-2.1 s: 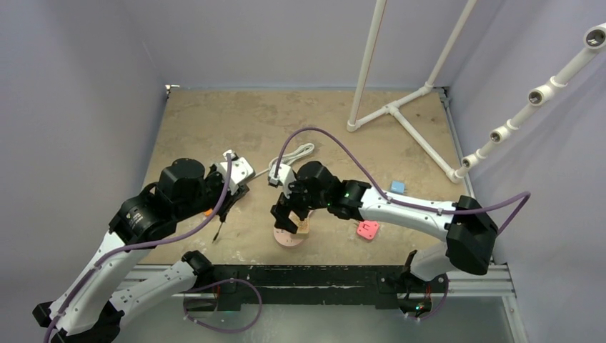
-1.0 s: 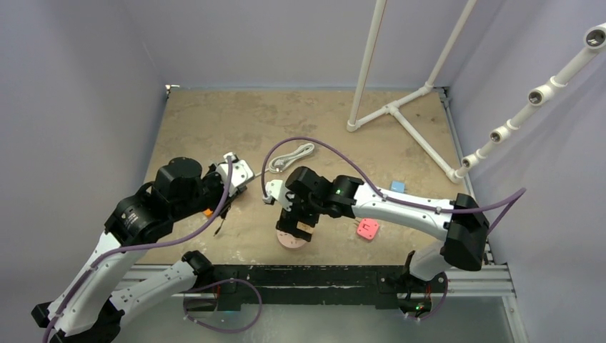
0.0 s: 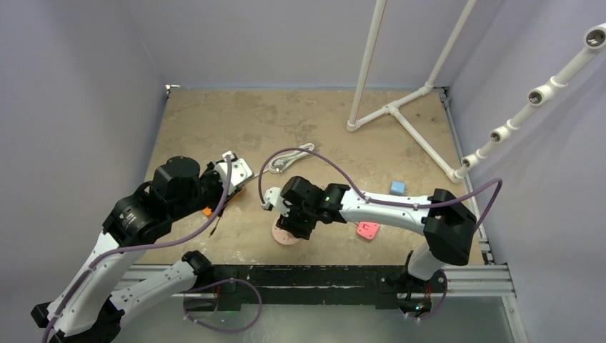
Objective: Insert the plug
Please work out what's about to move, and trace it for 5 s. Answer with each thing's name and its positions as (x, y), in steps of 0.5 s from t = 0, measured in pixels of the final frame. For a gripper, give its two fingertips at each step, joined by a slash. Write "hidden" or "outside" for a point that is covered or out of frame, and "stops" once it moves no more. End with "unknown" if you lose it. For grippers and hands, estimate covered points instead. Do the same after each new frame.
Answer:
round pink power socket: (287, 230) (288, 222) (290, 213) stops
black plug with thin cord: (229, 195) (239, 195) (251, 195) (262, 195) (271, 196) (276, 199) (279, 201) stops
robot's left gripper: (237, 181)/(241, 187) (243, 187)/(247, 192) (257, 187)/(261, 192) (269, 184)/(273, 188) (273, 193)/(278, 195) (278, 194)/(283, 196) stops
robot's right gripper: (295, 234)/(300, 219) (297, 222)/(304, 208) (300, 197)/(317, 175) (314, 153)/(338, 141) (313, 142)/(337, 135) (311, 145)/(335, 139) (311, 146)/(334, 141) (312, 152)/(335, 145) (312, 153)/(334, 147) (312, 155)/(334, 148) (313, 159)/(334, 151)

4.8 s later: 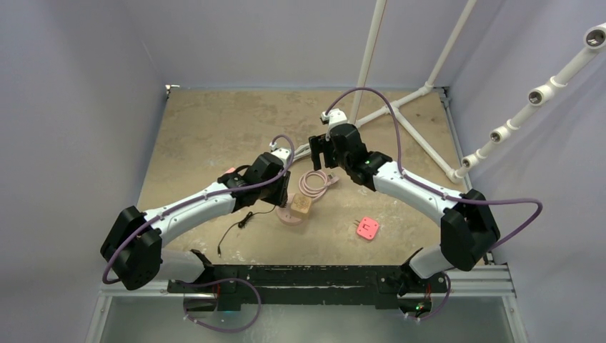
robot's left gripper: (280, 195)/(285, 196) (283, 197)/(288, 199) (282, 198)/(287, 200) (281, 198)/(286, 200) (282, 198)/(287, 200) (283, 199)/(288, 201) (277, 201)/(288, 206) (276, 188)/(296, 199) (279, 197)/(279, 198) (286, 200)/(286, 200) (285, 206)/(285, 208)
robot's right gripper: (312, 156)/(334, 149) (312, 161)/(334, 154) (311, 174)/(330, 166) (308, 171)/(327, 162) (308, 166)/(327, 157) (306, 159)/(326, 151) (307, 157)/(327, 149) (301, 160)/(317, 152) (297, 169)/(302, 165) (291, 188)/(296, 183) (289, 197)/(294, 192)

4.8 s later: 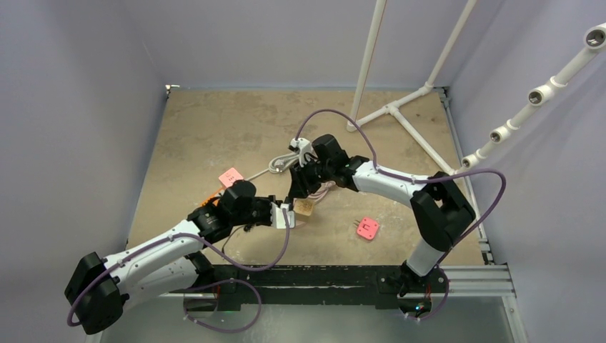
beige cube adapter: (303, 208) (303, 208) (303, 208) (304, 206) (305, 205) (306, 204) (306, 211) (308, 214) (310, 218) stops
coiled pink cable: (317, 188) (317, 188) (317, 187) (314, 185) (313, 183) (311, 182) (320, 192) (323, 197) (329, 202) stops
robot's left gripper: (285, 207)/(285, 207) (285, 206)/(285, 210) (285, 208)/(285, 213) (289, 205)/(288, 209) (288, 203)/(288, 205) (287, 205)/(287, 207) (287, 210)/(286, 211) (285, 213)/(285, 213) (288, 213)/(288, 214) (281, 216)/(278, 219) (287, 205)/(285, 209)
robot's right gripper: (289, 196)/(294, 190) (289, 198)/(294, 193) (288, 198)/(293, 193) (289, 195)/(293, 191) (289, 194)/(293, 190) (290, 194)/(294, 190) (292, 200)/(296, 198) (291, 203)/(294, 201) (296, 206)/(299, 205) stops

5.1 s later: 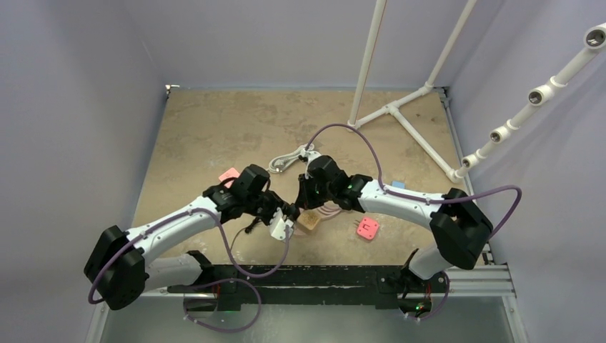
robot's left gripper: (289, 207)/(287, 211) (291, 210)/(289, 213) (292, 211)/(290, 214) (292, 211)/(290, 214) (293, 211)/(290, 214) (283, 204)/(278, 212) (270, 155)/(275, 179) (232, 154)/(247, 178) (225, 156)/(240, 180) (219, 160)/(235, 184) (213, 160)/(229, 182)
robot's right gripper: (297, 206)/(297, 206) (298, 206)/(298, 206) (299, 208)/(299, 208) (299, 208)/(299, 208) (298, 207)/(300, 206) (308, 185)/(331, 183) (366, 141)/(387, 157) (387, 159)/(405, 177) (389, 171)/(408, 188) (386, 177)/(405, 195) (385, 181)/(398, 192)

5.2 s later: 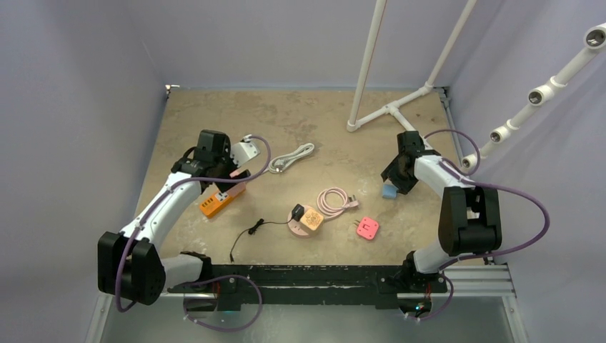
small blue plug: (389, 191) (389, 191) (389, 191) (389, 191) (388, 191) (381, 187) (374, 181) (368, 176) stops
robot's left gripper: (213, 158)/(229, 181) (214, 155)/(230, 177) (214, 163)/(228, 186) (217, 170)/(229, 194) (217, 168)/(229, 191) (218, 167)/(230, 191) (219, 171)/(231, 195) (222, 169)/(234, 192) (229, 152)/(240, 178) stops
robot's right gripper: (386, 181)/(397, 190) (382, 172)/(400, 187) (372, 177)/(390, 188) (373, 171)/(395, 184) (374, 181)/(396, 194) (370, 182)/(384, 191) (367, 177)/(378, 185) (368, 176)/(372, 178) (351, 160)/(372, 171) (356, 167)/(380, 174) (349, 168)/(373, 172)

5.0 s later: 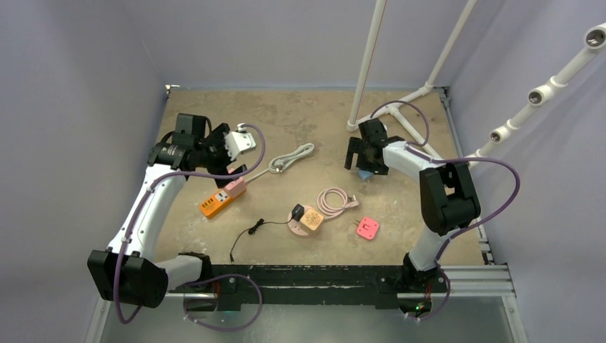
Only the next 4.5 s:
small blue plug: (365, 173) (357, 174) hidden hidden (267, 148) (265, 151) (258, 162) (250, 172) (246, 181) (245, 183)
robot's left gripper: (227, 151)/(239, 177) (227, 153)/(238, 179) (228, 155)/(238, 182) (239, 148)/(248, 178) (238, 124)/(257, 149) (251, 138)/(262, 155) (257, 159)/(260, 166) (252, 166)/(253, 172) (250, 180)/(250, 188) (251, 184)/(251, 192)
robot's right gripper: (349, 168)/(373, 172) (343, 173)/(361, 176) (348, 173)/(357, 175) (308, 143)/(317, 142) (264, 158)/(272, 152) (264, 162)/(274, 154) (256, 170)/(266, 162) (249, 179)/(259, 169) (252, 180)/(258, 168) (243, 192)/(245, 185)

